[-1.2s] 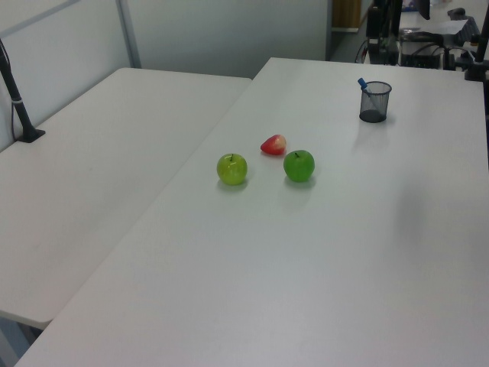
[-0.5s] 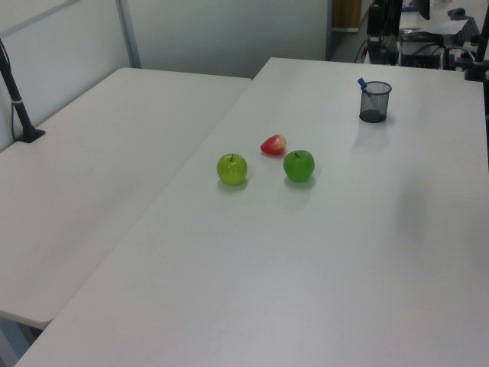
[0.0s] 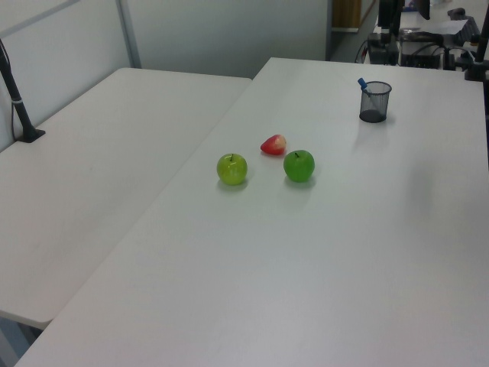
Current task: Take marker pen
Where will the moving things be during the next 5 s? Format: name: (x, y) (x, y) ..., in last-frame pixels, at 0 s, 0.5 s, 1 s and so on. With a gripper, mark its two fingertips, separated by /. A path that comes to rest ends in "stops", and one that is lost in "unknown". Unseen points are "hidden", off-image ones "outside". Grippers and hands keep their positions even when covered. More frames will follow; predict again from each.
blue and white marker pen: (371, 99) (371, 99) (371, 99) (371, 99) (371, 99) (371, 99) (371, 99) (372, 90) (373, 66) (369, 48) (358, 75)
gripper: (394, 28)/(385, 42) (389, 28)/(378, 42) (377, 45)/(365, 58) (372, 60)/(361, 74) (365, 73)/(357, 85) (364, 80)/(360, 86) (363, 83)/(361, 86) (363, 81)/(361, 84) (365, 52)/(363, 55) (367, 22)/(365, 25) (346, 55)/(343, 58)

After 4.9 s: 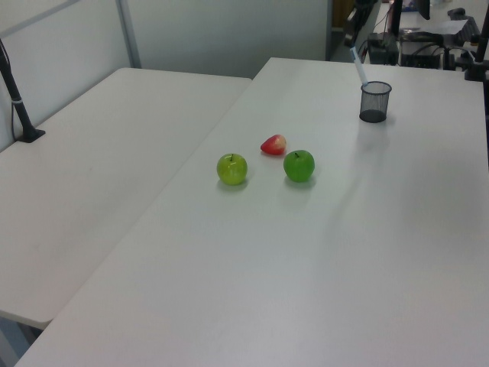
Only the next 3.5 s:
blue and white marker pen: (358, 63) (360, 110) (371, 158) (368, 173) (361, 186) (364, 172) (368, 158) (370, 150)
gripper: (350, 43)/(348, 45) (346, 89)/(344, 91) (352, 142)/(351, 146) (349, 160)/(348, 163) (349, 155)/(344, 167) (349, 147)/(341, 165) (348, 98)/(337, 115) (380, 50)/(367, 65)

